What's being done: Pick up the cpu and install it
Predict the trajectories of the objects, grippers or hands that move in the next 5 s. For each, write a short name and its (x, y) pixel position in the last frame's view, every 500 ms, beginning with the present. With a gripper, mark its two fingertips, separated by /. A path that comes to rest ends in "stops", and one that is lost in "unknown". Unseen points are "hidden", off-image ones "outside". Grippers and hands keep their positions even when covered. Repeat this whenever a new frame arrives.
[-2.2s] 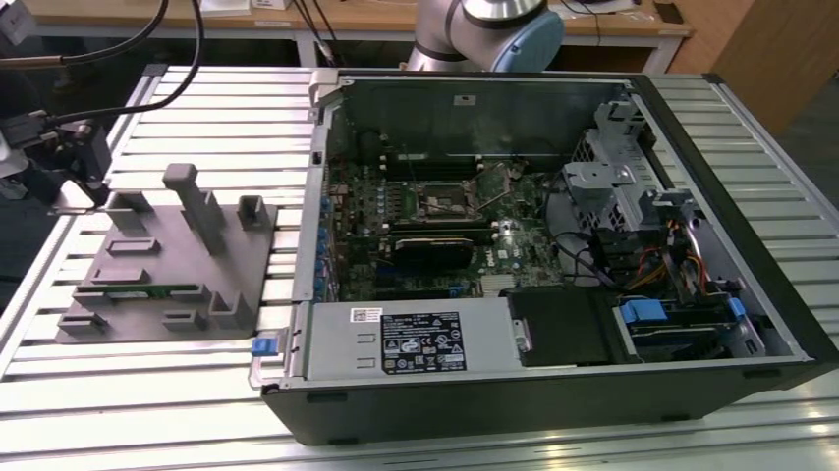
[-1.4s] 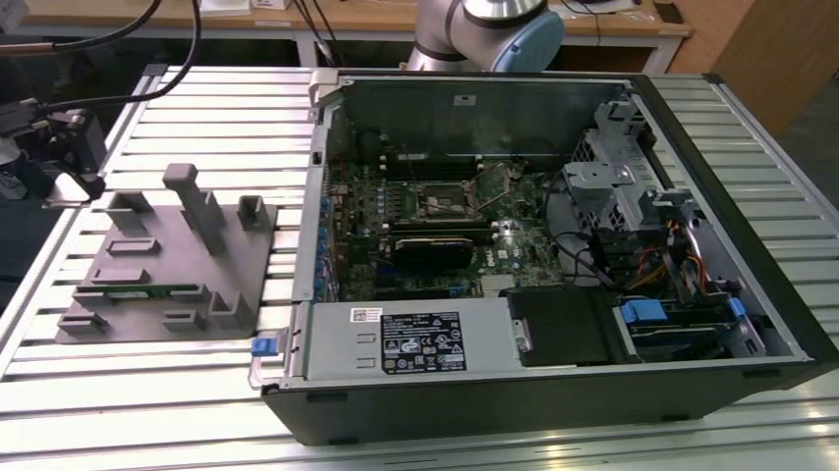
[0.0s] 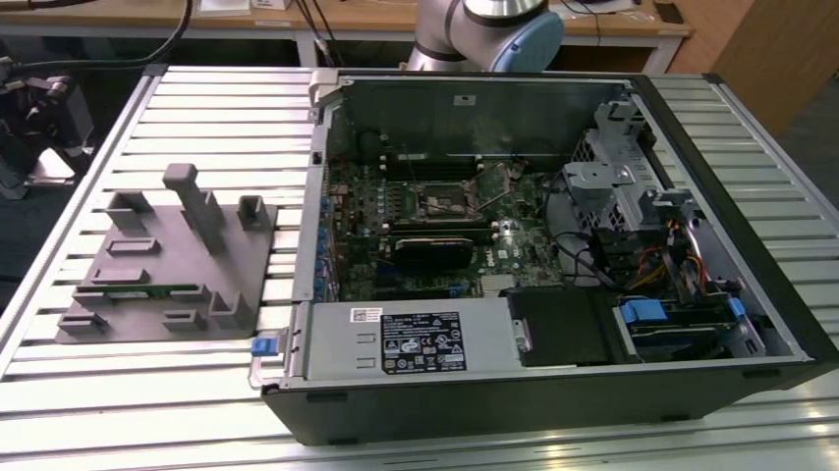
silver square CPU: (51, 167) (44, 157) (36, 147) (29, 137) (24, 128) (14, 112) (7, 99) (0, 86) (2, 84) stops
gripper: (100, 189)/(57, 190) (95, 182)/(51, 182) (89, 173)/(44, 174) (83, 165)/(38, 166) (77, 155)/(31, 156) (69, 144)/(22, 144) (60, 131)/(11, 131) (53, 122)/(4, 122) (53, 119)/(2, 119) (57, 118)/(7, 118) (62, 117)/(12, 117)

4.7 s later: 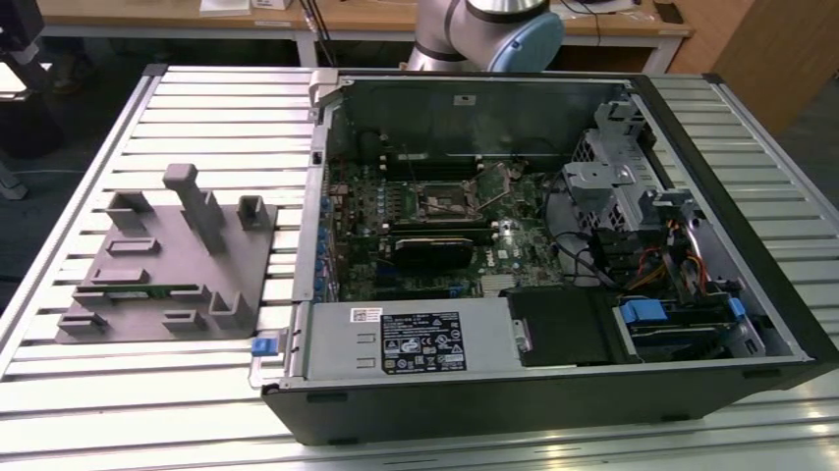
silver square CPU: (4, 81) (6, 81) (9, 80) (12, 80) (16, 79) (20, 79) (25, 79) (29, 79) (34, 79) (39, 79) (44, 79)
gripper: (60, 118)/(10, 118) (63, 117)/(13, 117) (66, 117)/(16, 117) (69, 116)/(18, 116) (71, 115)/(21, 116) (75, 115)/(25, 115) (79, 114)/(29, 114) (83, 114)/(33, 114) (88, 114)/(38, 114) (92, 114)/(43, 114) (98, 113)/(48, 113)

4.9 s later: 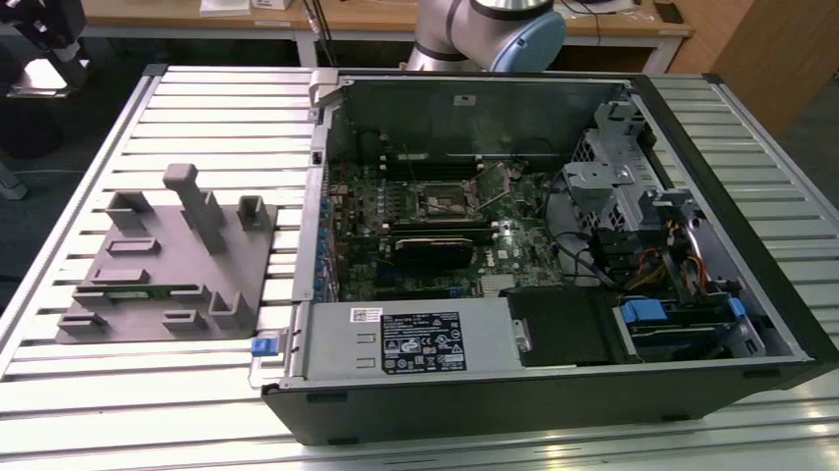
silver square CPU: (42, 79) (52, 79) (62, 79) (72, 79) (81, 78) (90, 78) (99, 77) (109, 77) (119, 77) (128, 77) (137, 77)
gripper: (97, 113)/(47, 113) (104, 113)/(54, 113) (113, 113)/(64, 113) (122, 112)/(72, 112) (129, 112)/(80, 112) (137, 112)/(88, 112) (146, 112)/(96, 112) (155, 111)/(106, 111) (163, 111)/(115, 111) (172, 110)/(124, 111) (181, 110)/(132, 110)

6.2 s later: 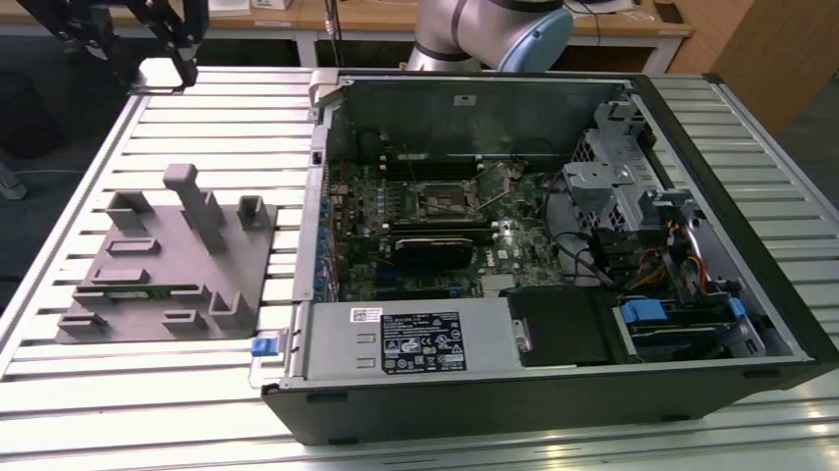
silver square CPU: (160, 76) (169, 75) (179, 74) (191, 73) (203, 72) (215, 72) (227, 71) (239, 71) (250, 70) (260, 70) (271, 69)
gripper: (200, 108)/(151, 108) (207, 107)/(159, 108) (217, 106)/(169, 107) (228, 105)/(180, 105) (239, 104)/(192, 104) (251, 103)/(204, 103) (261, 102)/(214, 102) (273, 102)/(226, 102) (283, 101)/(237, 101) (292, 100)/(246, 101) (301, 100)/(255, 100)

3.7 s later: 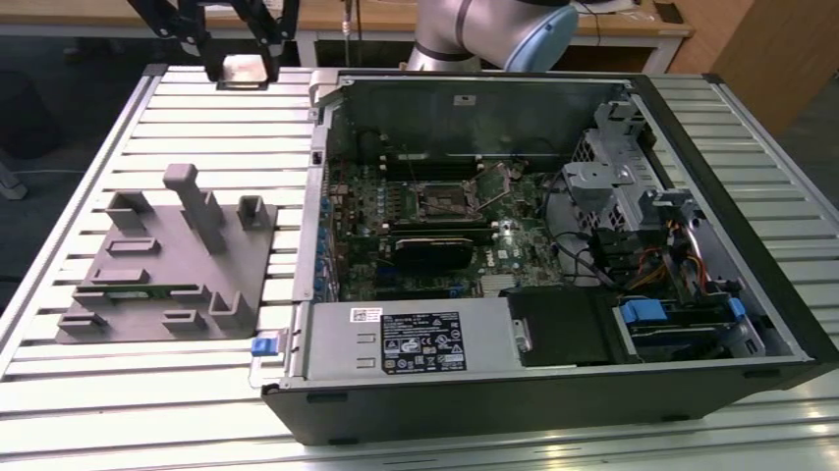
silver square CPU: (244, 71) (254, 70) (264, 70) (275, 69) (285, 69) (296, 69) (308, 68) (318, 68) (326, 68) (334, 67) (342, 67)
gripper: (277, 102)/(230, 102) (287, 101)/(241, 101) (296, 100)/(249, 100) (305, 99)/(259, 100) (315, 99)/(269, 99) (326, 98)/(280, 98) (337, 98)/(291, 98) (346, 97)/(300, 97) (353, 96)/(308, 96) (360, 95)/(315, 96) (367, 95)/(322, 95)

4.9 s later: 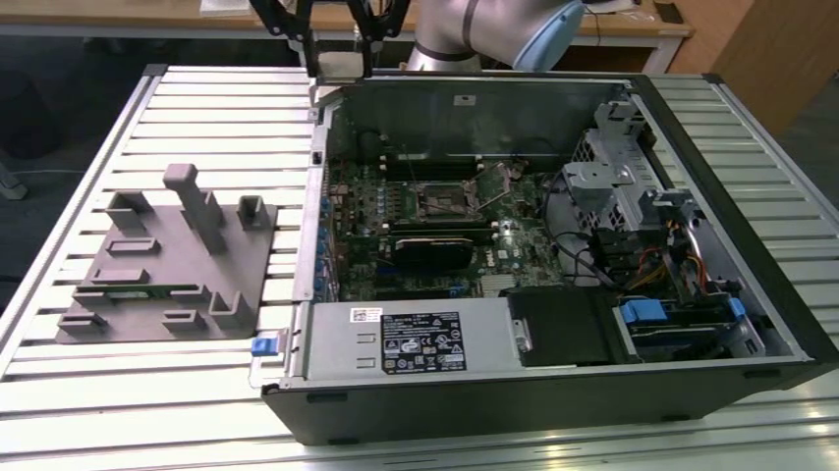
silver square CPU: (341, 67) (348, 67) (358, 67) (373, 67) (387, 68) (401, 68) (415, 69) (428, 70) (442, 70) (450, 71) (452, 71)
gripper: (366, 95)/(321, 95) (372, 95)/(327, 95) (382, 95)/(337, 95) (397, 94)/(353, 95) (411, 94)/(367, 95) (423, 94)/(379, 95) (435, 94)/(391, 95) (447, 94)/(403, 95) (463, 94)/(420, 95) (468, 94)/(425, 95) (470, 94)/(427, 95)

